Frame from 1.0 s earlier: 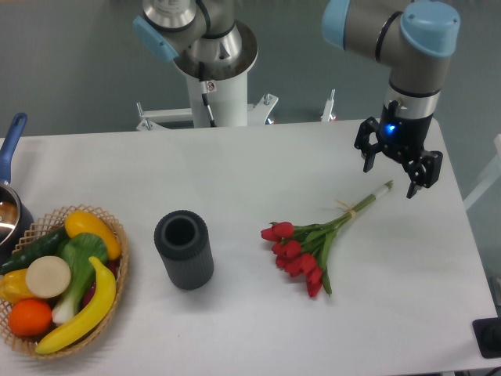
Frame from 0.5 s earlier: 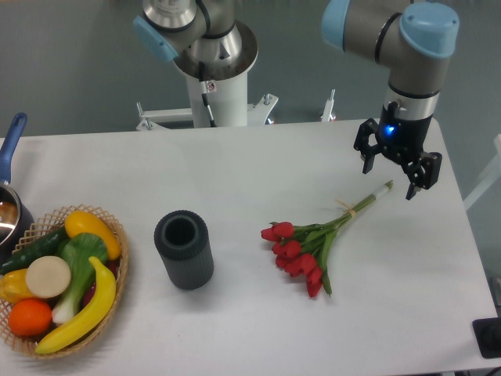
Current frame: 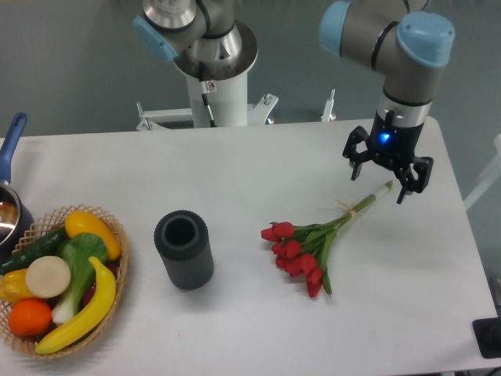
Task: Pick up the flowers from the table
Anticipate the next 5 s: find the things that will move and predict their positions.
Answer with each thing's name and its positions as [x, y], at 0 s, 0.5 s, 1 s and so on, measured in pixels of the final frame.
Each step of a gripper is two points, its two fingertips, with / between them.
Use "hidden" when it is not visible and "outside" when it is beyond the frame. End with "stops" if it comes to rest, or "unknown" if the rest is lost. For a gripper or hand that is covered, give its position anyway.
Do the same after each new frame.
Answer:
bouquet of red tulips: [317, 240] [317, 240] [317, 240] [317, 240] [317, 240] [317, 240] [318, 241] [321, 239] [326, 227] [321, 211] [309, 175]
gripper: [400, 199]/[358, 177] [382, 211]/[342, 190] [361, 222]/[328, 197] [358, 231]/[327, 204] [349, 238]/[320, 211] [341, 235]/[323, 218] [335, 230]/[326, 221] [334, 227]/[328, 221] [347, 211]/[340, 205] [340, 202]/[331, 197] [313, 177]/[300, 172]

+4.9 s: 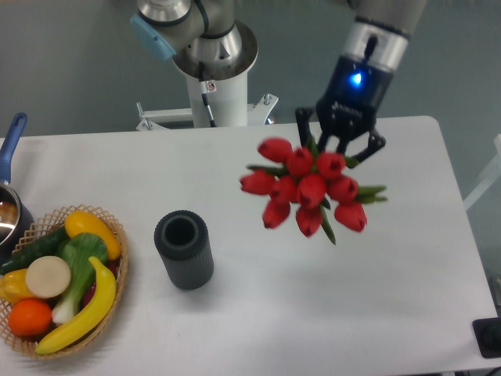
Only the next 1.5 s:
bouquet of red tulips: [312, 183] [302, 149] [296, 131] [295, 132]
gripper: [319, 183]/[307, 178] [290, 163]/[276, 156] [288, 170]/[275, 163] [286, 168]/[273, 160]

